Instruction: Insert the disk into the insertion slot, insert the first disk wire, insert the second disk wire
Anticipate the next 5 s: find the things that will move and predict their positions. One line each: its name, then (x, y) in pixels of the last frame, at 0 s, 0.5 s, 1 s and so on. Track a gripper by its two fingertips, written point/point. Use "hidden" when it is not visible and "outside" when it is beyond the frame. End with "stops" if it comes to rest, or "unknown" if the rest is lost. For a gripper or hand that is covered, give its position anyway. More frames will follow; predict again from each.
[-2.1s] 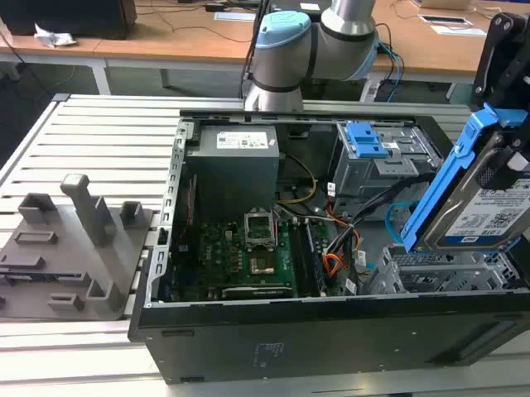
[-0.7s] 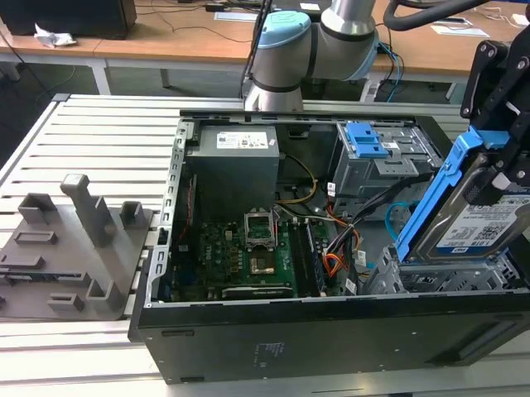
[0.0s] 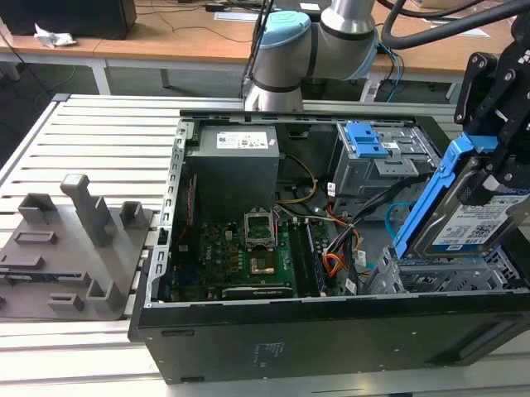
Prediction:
hard disk in blue caddy: (474, 201) (471, 204) (468, 207) (465, 213) (459, 222) (454, 228) (451, 232) (421, 280) stops
gripper: (457, 178)/(470, 199) (455, 179)/(469, 199) (453, 183)/(466, 203) (449, 188)/(462, 208) (443, 198)/(455, 218) (438, 206)/(449, 226) (436, 208)/(448, 228) (435, 205)/(450, 230) (436, 205)/(449, 230) (442, 218)/(442, 218) (441, 218)/(442, 218)

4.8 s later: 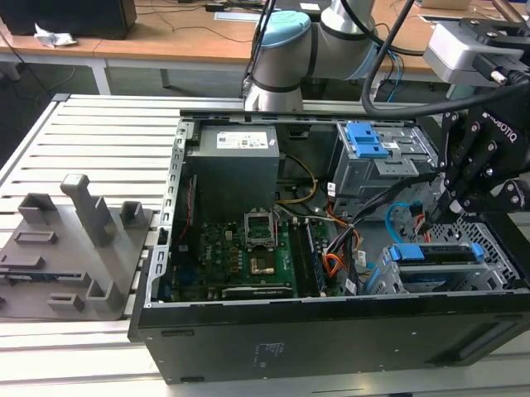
gripper: (441, 218)/(442, 218) (450, 217)/(451, 218) (447, 223)/(448, 223) (448, 230)/(448, 230) (448, 233)/(448, 234) (448, 233)/(448, 234) (444, 227)/(452, 241) (435, 211)/(445, 229) (433, 206)/(443, 223) (435, 205)/(445, 222) (433, 209)/(442, 225)

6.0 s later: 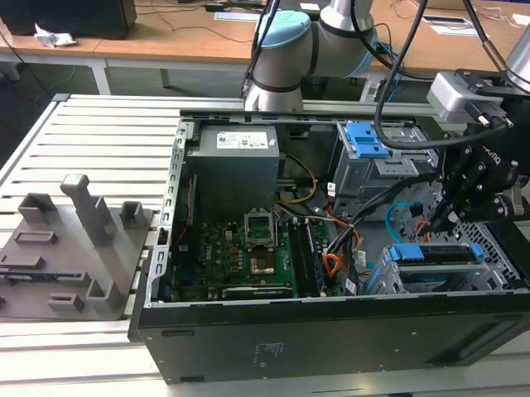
red and orange power cable: (424, 229) (430, 233) (432, 233) (433, 234) stops
gripper: (440, 223)/(443, 227) (450, 234)/(453, 239) (454, 237)/(457, 242) (454, 239)/(456, 243) (455, 240)/(458, 245) (455, 242)/(457, 247) (454, 243)/(456, 247) (453, 240)/(459, 250) (458, 233)/(464, 244) (466, 223)/(472, 233) (466, 223)/(472, 233)

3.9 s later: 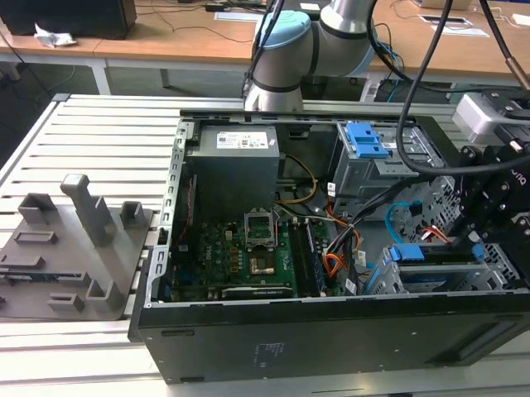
gripper: (456, 235)/(462, 246) (464, 225)/(471, 235) (466, 223)/(472, 233) (468, 225)/(471, 230) (469, 227)/(470, 228) (469, 227)/(470, 228) (469, 227)/(470, 227) (463, 227)/(464, 228) (447, 228)/(447, 228) (442, 228)/(442, 229) (442, 228)/(442, 229)

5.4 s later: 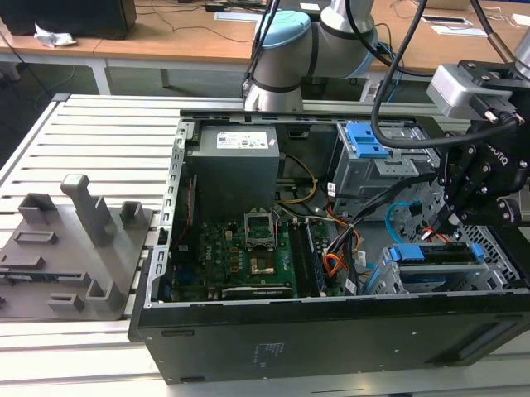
gripper: (442, 228)/(442, 229) (441, 226)/(443, 231) (437, 219)/(447, 238) (441, 212)/(452, 230) (441, 211)/(452, 229) (436, 207)/(446, 225) (427, 197)/(437, 214) (420, 195)/(431, 211) (415, 199)/(427, 215) (408, 203)/(420, 219) (408, 205)/(420, 220)

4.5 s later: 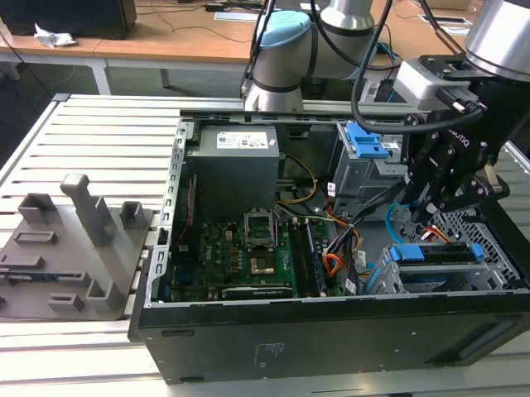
blue SATA cable: (397, 218) (397, 218) (397, 218) (398, 220) (398, 222) (401, 225) (403, 226) (404, 226) (405, 226) (408, 226) (410, 226)
gripper: (408, 203)/(420, 219) (408, 205)/(420, 220) (412, 210)/(416, 215) (412, 211)/(416, 215) (417, 220)/(420, 224) (423, 231)/(426, 235) (422, 230)/(425, 235) (421, 230)/(423, 234) (422, 230)/(424, 234) (425, 231)/(427, 236) (424, 236)/(426, 240)

